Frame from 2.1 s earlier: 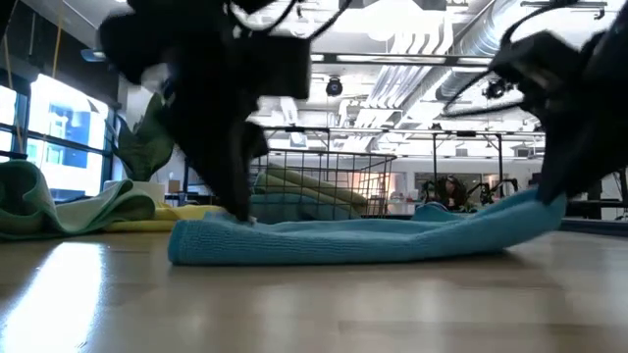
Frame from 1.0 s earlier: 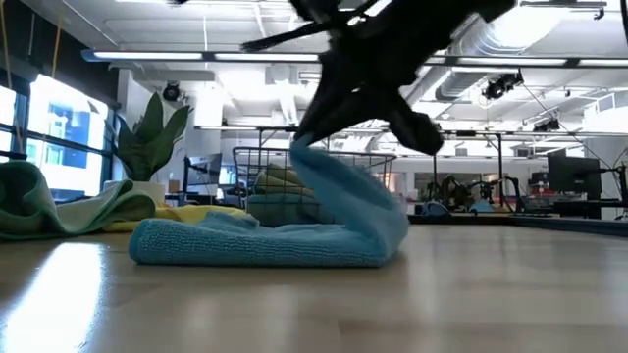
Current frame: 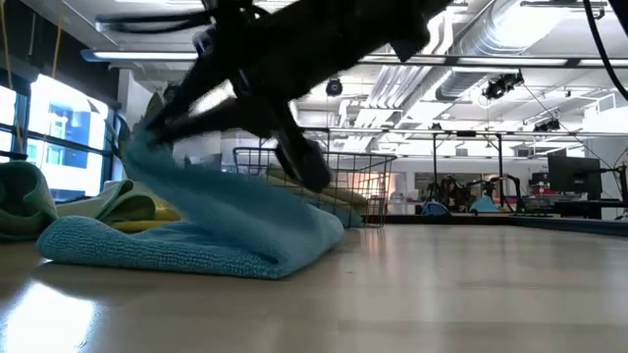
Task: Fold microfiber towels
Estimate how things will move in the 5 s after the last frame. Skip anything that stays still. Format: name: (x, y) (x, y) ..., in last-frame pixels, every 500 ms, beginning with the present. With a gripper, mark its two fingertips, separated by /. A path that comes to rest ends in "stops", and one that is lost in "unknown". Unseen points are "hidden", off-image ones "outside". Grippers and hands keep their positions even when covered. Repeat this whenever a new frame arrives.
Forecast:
blue microfiber towel: (201, 224) (197, 229) (192, 234) (214, 236) (295, 237) (416, 237) (432, 237) (427, 238) (422, 238) stops
robot's left gripper: outside outside outside outside outside outside (346, 119)/(351, 108) (359, 226)/(366, 226) (345, 238)/(350, 240) stops
robot's right gripper: (139, 137)/(139, 137) (128, 140)/(142, 158) (184, 114)/(211, 151) (261, 235)/(280, 237) (424, 253)/(422, 242) (486, 143)/(483, 147) (497, 162)/(519, 186) (485, 195)/(525, 224) (445, 229)/(482, 255) (425, 224)/(458, 253) (440, 238)/(446, 243)

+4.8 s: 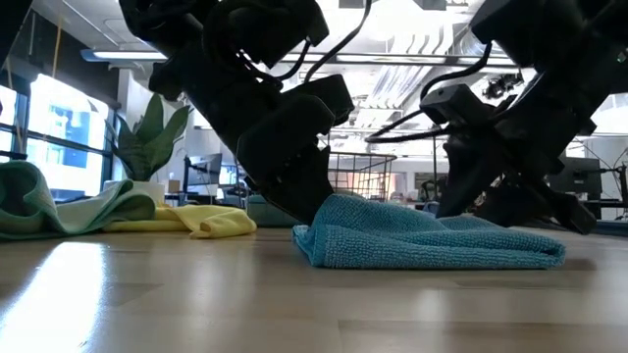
blue microfiber towel: (420, 238) (420, 238) (402, 209) (348, 162) (319, 96) (317, 108) (316, 120) (314, 132) (316, 157) (317, 165) (309, 162)
robot's left gripper: (342, 240)/(347, 242) (368, 200)/(377, 191) (344, 42)/(350, 23) (291, 50)/(299, 38) (309, 38)/(318, 26) (327, 91)/(338, 88) (337, 61)/(347, 54) outside outside outside (235, 16)/(240, 13)
robot's right gripper: (434, 232)/(452, 248) (439, 238)/(440, 238) (399, 165)/(399, 165) (345, 100)/(345, 100) (325, 52)/(325, 52) (319, 36)/(319, 36) (334, 59)/(334, 59) (322, 97)/(322, 97) (315, 112)/(315, 112) (313, 144)/(313, 144) (308, 152)/(308, 152)

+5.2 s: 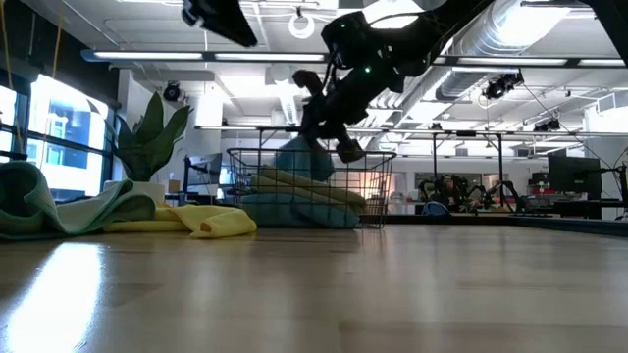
blue microfiber towel: (304, 160) (296, 131) (315, 87) (327, 31) (339, 12) (340, 5) (335, 3) (332, 2) (336, 0) (339, 4) (350, 26)
robot's left gripper: (250, 43)/(255, 42) (292, 75)/(293, 75) (301, 71)/(308, 60) (330, 2)/outside (330, 5)/outside (334, 1)/outside (332, 3)/outside outside outside outside outside
robot's right gripper: (299, 142)/(299, 142) (302, 97)/(302, 97) (321, 67)/(321, 67) outside outside outside outside outside outside outside outside

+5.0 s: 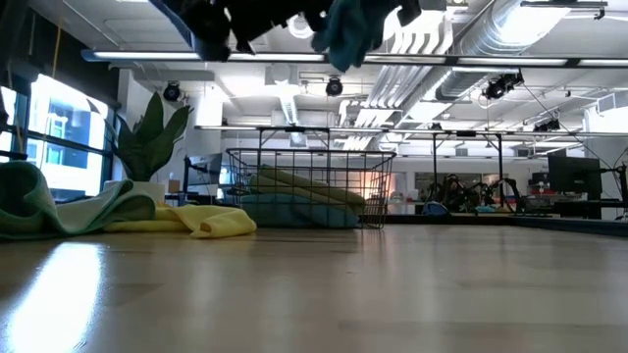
blue microfiber towel: (350, 26) (365, 39) (346, 50) (343, 54) (339, 59) (339, 66) (345, 79) (350, 85) (345, 84) (342, 83) (348, 86)
robot's left gripper: outside outside (355, 3)/(368, 6) (320, 25)/(332, 33) (332, 18)/(342, 25) (327, 28)/(338, 39) (331, 25)/(341, 39) (340, 16)/(353, 26) (342, 37)/(355, 42) (328, 58)/(341, 64) (333, 60)/(344, 64)
robot's right gripper: outside (366, 3)/(366, 3) (349, 9)/(349, 9) (346, 5)/(346, 5) (346, 21)/(346, 21) (348, 33)/(348, 33) (348, 45)/(348, 45) stops

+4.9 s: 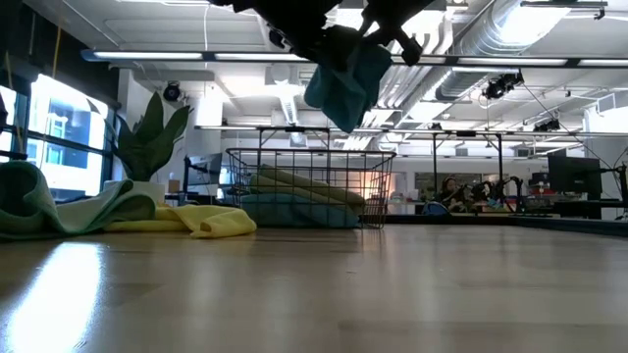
blue microfiber towel: (347, 84) (351, 91) (345, 113) (341, 129) (343, 138) (344, 140) (344, 140) (332, 126) (316, 134) (306, 143) (306, 154)
robot's left gripper: (331, 60)/(344, 66) (337, 63)/(337, 64) (331, 88)/(331, 88) (326, 102)/(326, 102) (319, 111)/(319, 111) (322, 109)/(322, 109) (321, 109)/(321, 109) (312, 108)/(312, 108) (289, 105)/(289, 105) (281, 108)/(281, 108) (279, 125)/(279, 125)
robot's right gripper: (351, 47)/(351, 47) (354, 57)/(354, 57) (348, 80)/(348, 80) (332, 92)/(342, 102) (366, 104)/(371, 113) (380, 117)/(385, 120) (376, 140)/(380, 140) (366, 125)/(366, 125) (349, 131)/(349, 131) (336, 126)/(336, 126) (339, 139)/(339, 139)

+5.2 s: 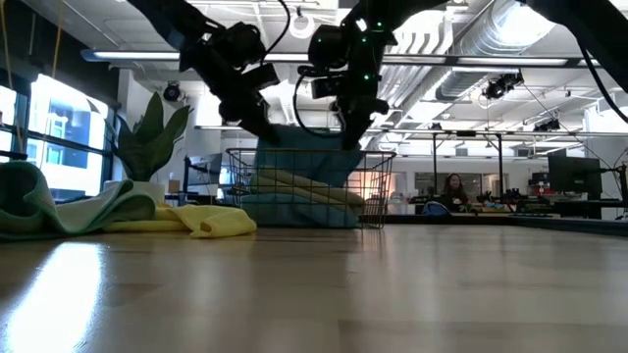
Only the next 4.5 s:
blue microfiber towel: (306, 159) (306, 161) (306, 162) (306, 165) (305, 170) (305, 178) stops
robot's left gripper: (278, 141)/(278, 141) (285, 143)/(285, 143) (259, 159)/(258, 158) (269, 122)/(268, 120) (304, 167)/(307, 164) (311, 154)/(315, 150) (255, 96)/(256, 86) (135, 139)/(126, 127) (12, 48)/outside outside
robot's right gripper: (345, 154)/(345, 154) (345, 154)/(343, 155) (348, 126)/(345, 130) (347, 60)/(348, 66) (356, 75)/(358, 80) (362, 97)/(365, 102) (360, 95)/(363, 100) (327, 103)/(333, 110) (258, 138)/(275, 145) (215, 197)/(239, 208)

